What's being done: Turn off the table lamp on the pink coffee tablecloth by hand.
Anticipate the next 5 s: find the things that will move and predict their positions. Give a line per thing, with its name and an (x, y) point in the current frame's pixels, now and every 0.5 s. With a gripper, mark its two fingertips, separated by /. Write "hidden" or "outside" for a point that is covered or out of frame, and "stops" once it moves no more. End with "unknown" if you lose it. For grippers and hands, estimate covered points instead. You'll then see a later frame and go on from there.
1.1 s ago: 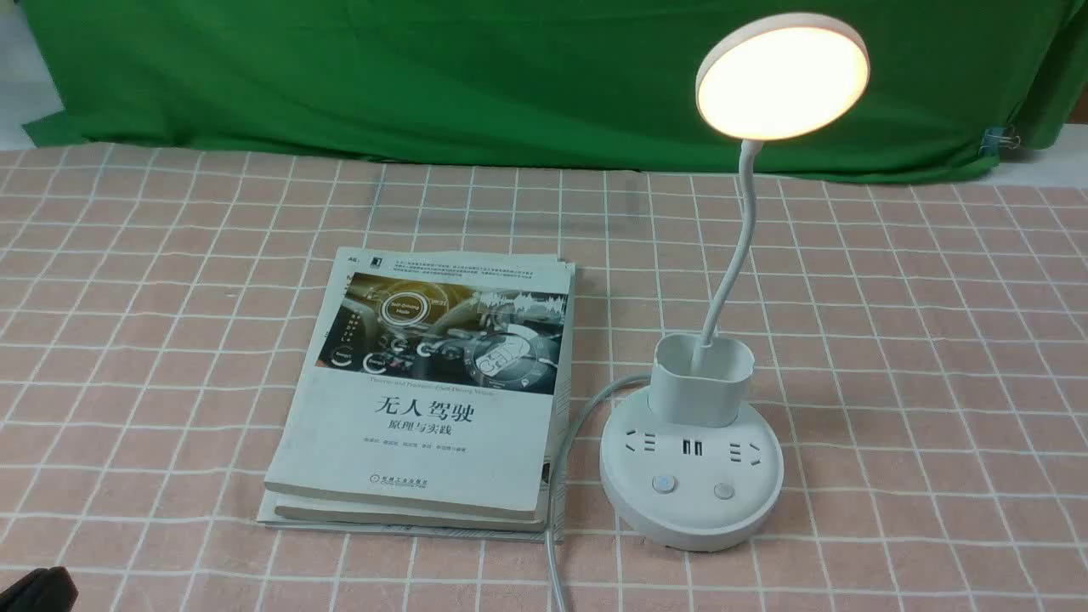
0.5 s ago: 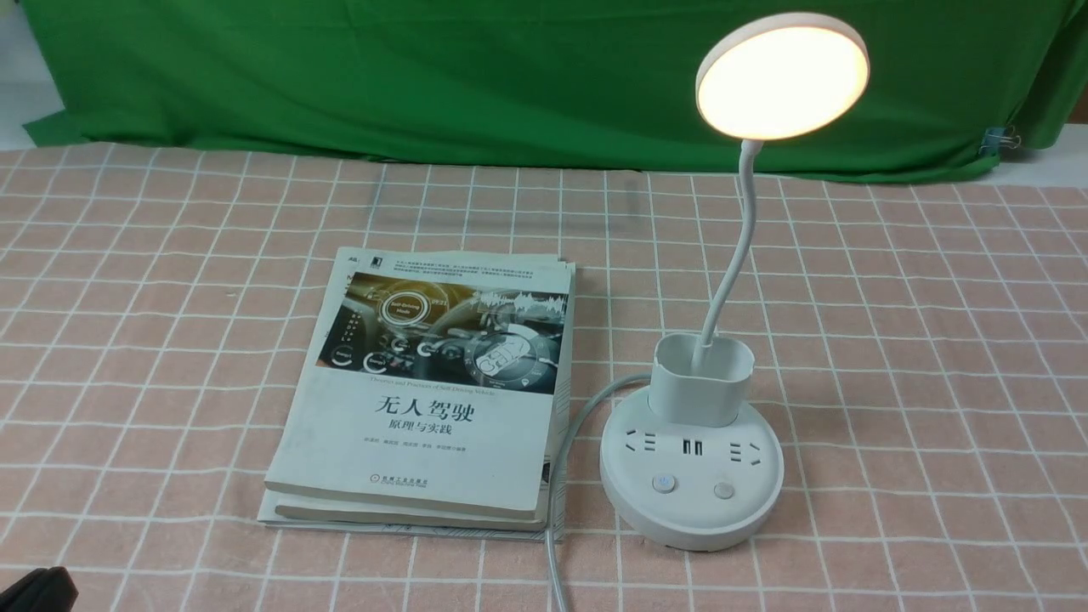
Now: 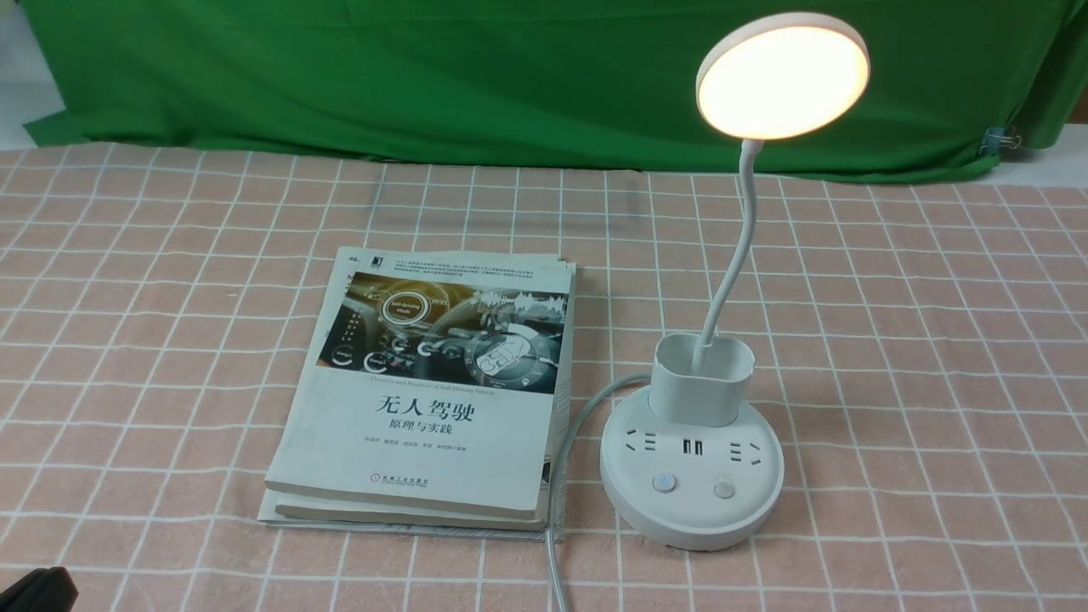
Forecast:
robot's right gripper: outside outside outside outside (879, 503)/(886, 503) (714, 454)/(723, 453) (703, 462)/(711, 461) (697, 455)/(706, 454) (702, 471)/(710, 470) (702, 476)/(710, 475) (727, 455)/(736, 453)

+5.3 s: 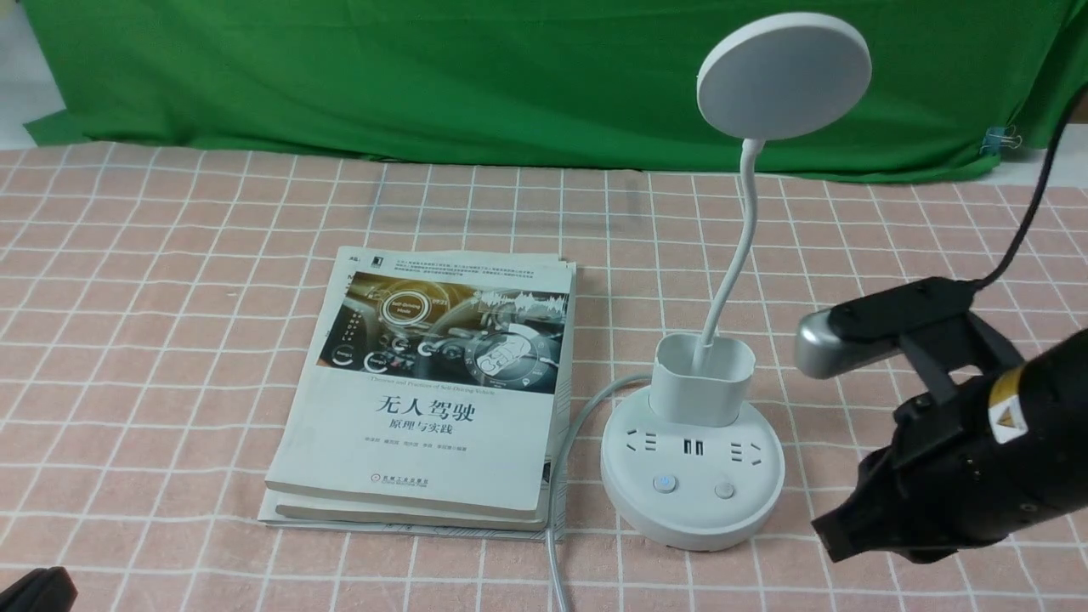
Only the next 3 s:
robot's right gripper: (822, 509)/(835, 507) (871, 387)/(878, 385) outside outside outside stops

